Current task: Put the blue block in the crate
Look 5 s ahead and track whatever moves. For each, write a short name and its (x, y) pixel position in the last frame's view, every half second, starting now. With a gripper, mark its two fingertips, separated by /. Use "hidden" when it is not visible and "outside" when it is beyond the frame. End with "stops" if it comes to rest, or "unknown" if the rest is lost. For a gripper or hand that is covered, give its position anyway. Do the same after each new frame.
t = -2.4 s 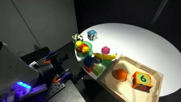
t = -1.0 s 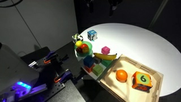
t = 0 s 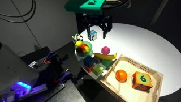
dark blue block: (89, 61) (89, 61) (89, 61) (89, 61) (89, 61) (89, 61) (89, 61) (89, 61) (89, 61) (90, 62) (94, 63)
gripper: (103, 38)/(89, 34) (101, 45)/(88, 41) (97, 50)/(86, 45) (97, 51)/(85, 46) (95, 54)/(84, 48) (92, 60)/(82, 54) (94, 63)/(83, 58) (93, 63)/(83, 59) (91, 64)/(85, 61) (93, 65)/(87, 62) (97, 65)/(90, 61)

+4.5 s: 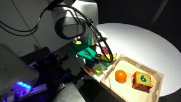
dark blue block: (90, 62) (94, 62) (103, 60) (109, 56) (115, 54) (119, 55) (122, 59) (126, 67) (133, 69) (137, 69) (137, 69)
gripper: (93, 65)/(87, 62) (97, 65)/(91, 61) (107, 63)/(100, 59) (112, 58)/(105, 55) (119, 56)/(112, 53) (122, 58)/(115, 54) (126, 60)/(119, 56) (132, 61)/(120, 55) (128, 62)/(115, 55) (116, 62)/(105, 55) (107, 61)/(96, 53)

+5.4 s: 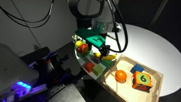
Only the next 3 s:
gripper: (100, 59)/(90, 51) (94, 56)/(84, 48) (89, 51)/(79, 44) (86, 44)/(77, 38) (83, 37)/(73, 33) (77, 31)/(67, 26) (71, 25)/(61, 21)

